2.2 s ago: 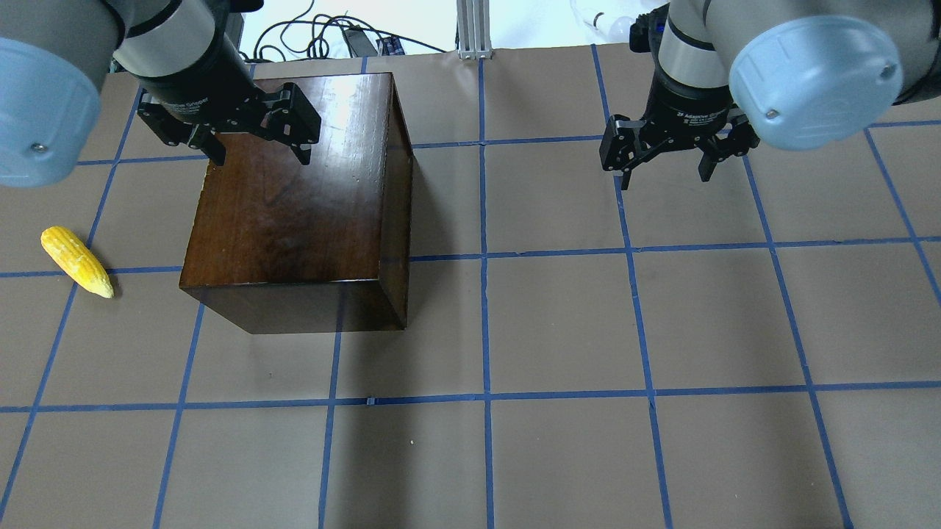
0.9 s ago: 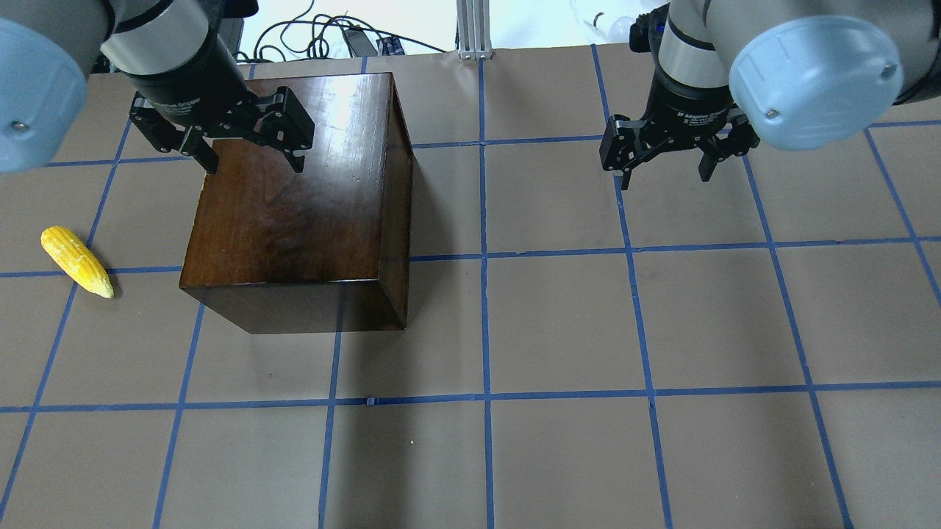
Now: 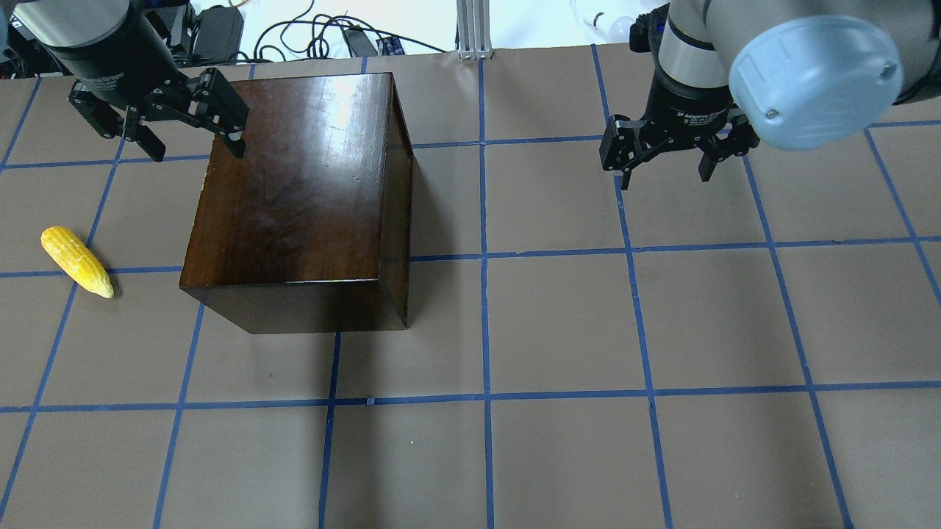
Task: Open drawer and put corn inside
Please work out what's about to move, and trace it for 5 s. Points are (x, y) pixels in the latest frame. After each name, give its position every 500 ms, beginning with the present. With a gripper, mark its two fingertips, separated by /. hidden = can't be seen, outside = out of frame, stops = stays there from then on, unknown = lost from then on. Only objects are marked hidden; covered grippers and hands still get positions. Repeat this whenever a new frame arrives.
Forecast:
robot's left gripper: (165, 155)/(236, 149) (118, 157)/(181, 153) (100, 165)/(151, 162) (128, 162)/(171, 160) (142, 170)/(180, 164) (150, 176)/(187, 169) (158, 182)/(194, 172) (161, 186)/(197, 176) (168, 193)/(204, 182) (174, 202)/(210, 190) (181, 210)/(216, 197)

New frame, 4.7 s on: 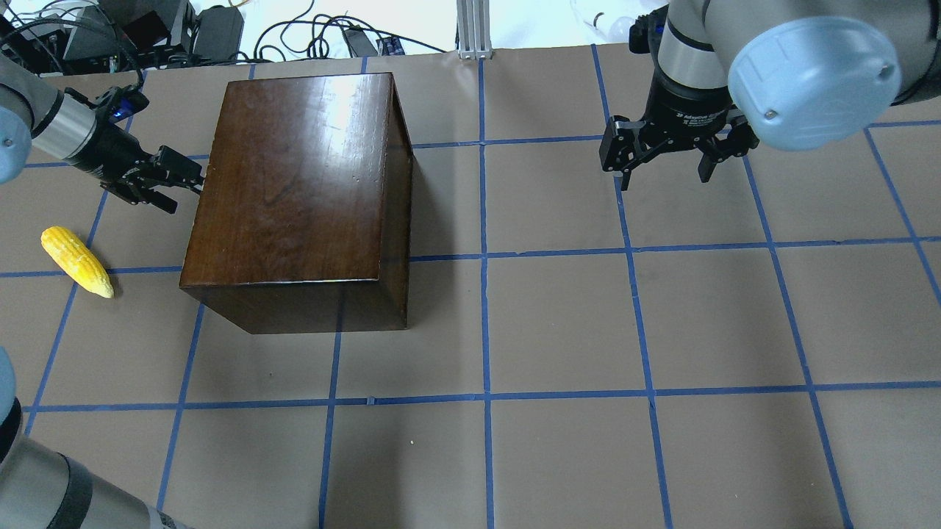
light wooden drawer with dark front: hidden hidden hidden hidden (267, 199) (255, 199) (243, 200) (232, 201) (221, 203) (210, 204) (202, 205)
robot's left gripper: (178, 206)/(213, 194) (182, 212)/(217, 199) (183, 213)/(218, 200) (180, 212)/(215, 200) (168, 212)/(205, 202) (153, 210)/(192, 200) (143, 210)/(181, 200) (135, 211)/(173, 201) (119, 214)/(158, 204) (107, 219)/(147, 209) (98, 222)/(138, 212)

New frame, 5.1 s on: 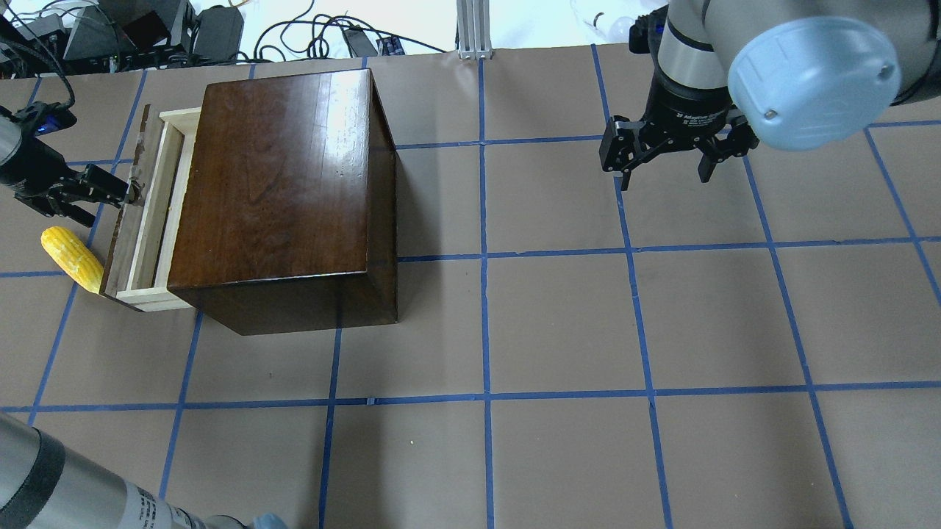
light wooden drawer with dark front: (200, 206) (193, 207) (188, 208) (183, 208) stops
robot's left gripper: (96, 222)/(137, 212) (85, 222)/(128, 214) (65, 221)/(109, 213) (55, 215)/(100, 206) (8, 211)/(58, 203) outside/(22, 223) (3, 247)/(49, 237) (24, 254)/(68, 243) (40, 258)/(81, 245) (50, 257)/(90, 244) (62, 254)/(88, 247)

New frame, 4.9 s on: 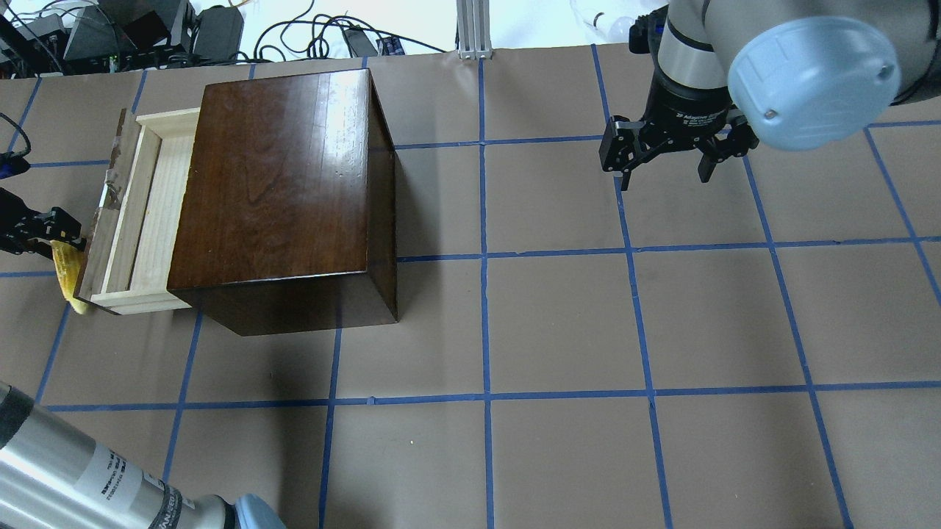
yellow corn cob: (68, 269) (65, 266) (47, 256) (42, 235) (48, 206) (54, 178) (71, 180) (91, 187) (111, 194) (123, 201) (136, 206)
robot's left gripper: (58, 255)/(90, 245) (65, 252)/(80, 247) (49, 242)/(62, 239) (25, 221)/(38, 218) (21, 183)/(35, 181) (54, 158)/(69, 158) (83, 156)/(97, 156) (102, 165)/(115, 165) (120, 176)/(132, 176) (131, 185)/(143, 184) (139, 187)/(152, 187)

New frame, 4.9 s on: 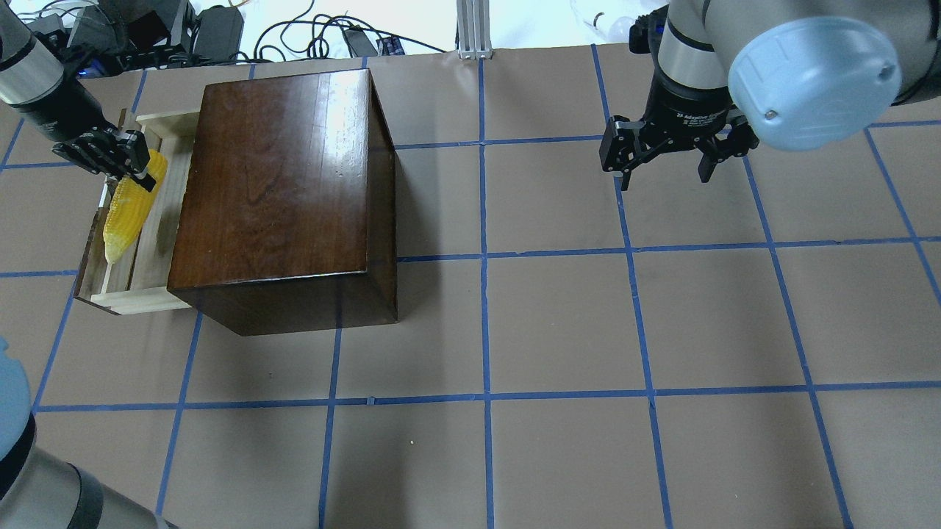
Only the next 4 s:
yellow corn cob: (132, 206) (146, 208) (159, 210) stops
robot's left gripper: (138, 187)/(151, 186) (132, 185)/(157, 184) (102, 170)/(153, 168) (91, 150)/(152, 147) (142, 134)/(215, 132) (195, 135)/(273, 132) (205, 143)/(286, 140) (202, 146)/(284, 143) (204, 157)/(285, 154)

